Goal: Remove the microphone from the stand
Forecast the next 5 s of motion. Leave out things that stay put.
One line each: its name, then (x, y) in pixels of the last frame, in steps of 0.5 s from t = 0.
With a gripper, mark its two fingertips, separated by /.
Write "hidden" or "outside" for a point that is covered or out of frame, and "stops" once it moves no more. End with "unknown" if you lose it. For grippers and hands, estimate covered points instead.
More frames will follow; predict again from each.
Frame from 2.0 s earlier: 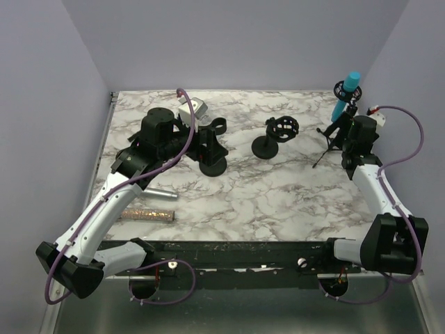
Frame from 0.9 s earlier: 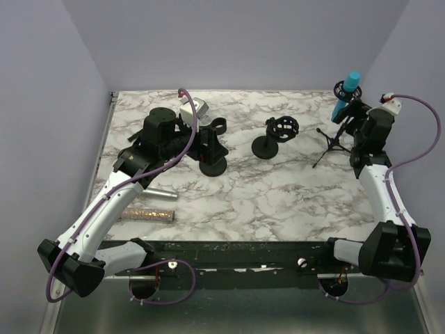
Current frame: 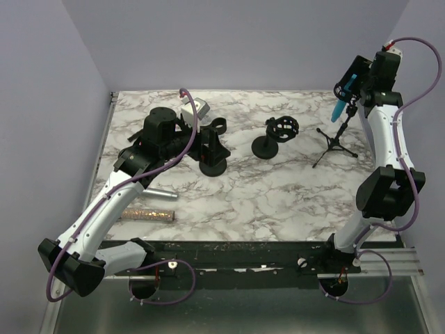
blue microphone: (346, 96) (346, 96) (347, 90) (357, 74) (349, 89) (302, 157) (272, 204) (267, 214) (266, 214) (261, 214) (242, 212)
robot's left gripper: (212, 140)/(230, 151) (214, 141)/(231, 153) (215, 142)/(233, 154) (215, 142)/(233, 154) (216, 144)/(233, 155) (211, 143)/(229, 156) (227, 197)/(241, 204) (269, 205)/(283, 215) (267, 204)/(280, 213) (269, 208)/(275, 212) (251, 211)/(257, 215)
robot's right gripper: (344, 80)/(364, 90) (345, 76)/(363, 83) (343, 80)/(355, 84) (356, 50)/(370, 55) (373, 57)/(389, 62) (301, 159)/(309, 162) (282, 184)/(286, 187) (277, 193)/(281, 196) (277, 192)/(281, 195) (276, 191)/(281, 195) (274, 184)/(282, 191)

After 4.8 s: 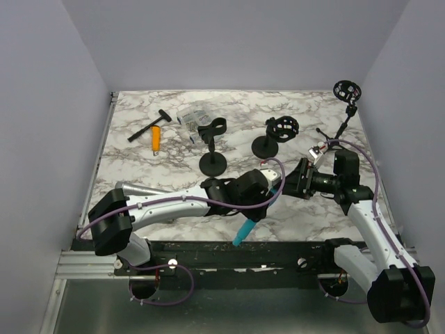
blue microphone: (255, 216) (222, 207) (184, 189) (165, 171) (157, 168) stops
robot's left gripper: (260, 211)/(265, 215) (227, 200)/(234, 201) (176, 182)/(180, 177) (154, 170)/(156, 163) (153, 169)/(154, 162) (149, 172)/(151, 163) (148, 172)/(151, 150) (141, 136)/(154, 117) (176, 130)/(197, 130) (182, 126)/(202, 133) (183, 127)/(203, 133)
robot's right gripper: (275, 185)/(282, 191) (274, 183)/(283, 191) (275, 183)/(284, 191) (275, 184)/(285, 192) (276, 186)/(286, 194) (276, 185)/(287, 193) (277, 181)/(289, 190) (291, 160)/(308, 169) (331, 105)/(357, 118) (348, 104)/(369, 118) (341, 103)/(356, 110)

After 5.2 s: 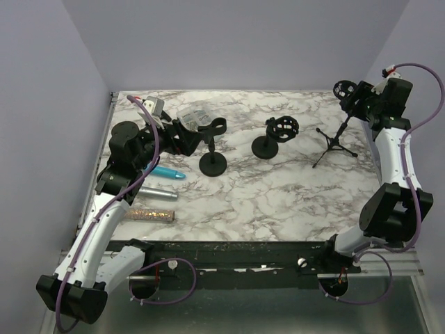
black tripod microphone stand: (341, 124) (336, 127) (317, 137) (302, 153) (282, 161) (255, 169) (245, 173) stops
robot's left gripper: (185, 127)/(204, 133) (187, 128)/(205, 134) (187, 128)/(205, 134) (188, 130)/(206, 136) (187, 133)/(206, 138) (193, 168)/(207, 173) (206, 176)/(217, 178) (225, 174)/(237, 178) (229, 176)/(242, 180) (228, 178)/(241, 182) (227, 181)/(239, 185)
robot's right gripper: (341, 103)/(355, 109) (343, 106)/(353, 110) (324, 121)/(334, 125) (306, 139)/(317, 141) (283, 148)/(293, 148) (252, 150)/(263, 150) (235, 162)/(258, 159) (255, 152)/(278, 152) (260, 164)/(274, 170) (252, 170)/(261, 177) (248, 175)/(254, 181)

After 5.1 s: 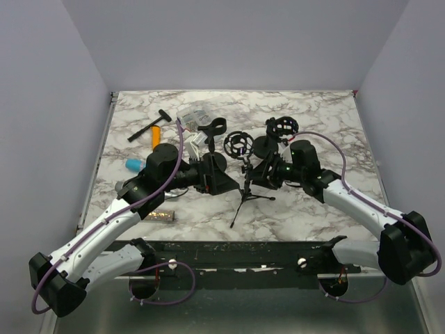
robot's left gripper: (227, 181)/(239, 185) (225, 181)/(237, 186) (224, 182)/(237, 186) (222, 184)/(234, 189) (222, 184)/(234, 189) (221, 184)/(234, 189) (220, 185)/(232, 190) stops
robot's right gripper: (246, 176)/(252, 182) (246, 175)/(250, 178) (247, 182)/(247, 182) (246, 173)/(252, 178) (241, 180)/(248, 185) (243, 181)/(245, 182) (244, 183)/(244, 184) (240, 182)/(240, 183) (244, 166)/(252, 173) (240, 176)/(250, 182) (241, 180)/(243, 182)

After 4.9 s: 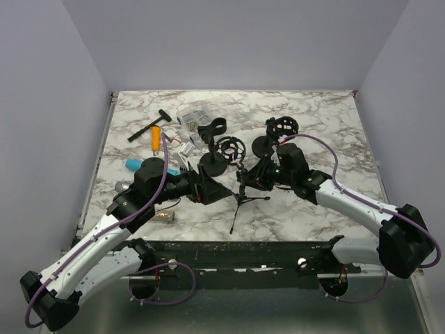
black tripod microphone stand: (238, 177) (237, 177) (233, 177) (235, 177) (235, 177) (235, 178) (235, 180) (233, 180) (231, 188) (229, 197) (229, 197)
robot's left gripper: (220, 187)/(232, 192) (220, 188)/(231, 192) (218, 189)/(228, 193) (217, 189)/(228, 193) (219, 189)/(230, 192) (219, 188)/(230, 191) (218, 189)/(229, 192) (222, 191)/(232, 190) (225, 189)/(235, 187) (198, 167)/(214, 172) (137, 152)/(161, 160)
robot's right gripper: (240, 180)/(242, 182) (238, 180)/(239, 182) (234, 181)/(234, 182) (235, 179)/(240, 186) (236, 176)/(245, 184) (235, 183)/(236, 184) (237, 184)/(237, 185) (234, 183)/(234, 189) (243, 170)/(258, 178) (282, 148)/(305, 154) (335, 133)/(362, 141)

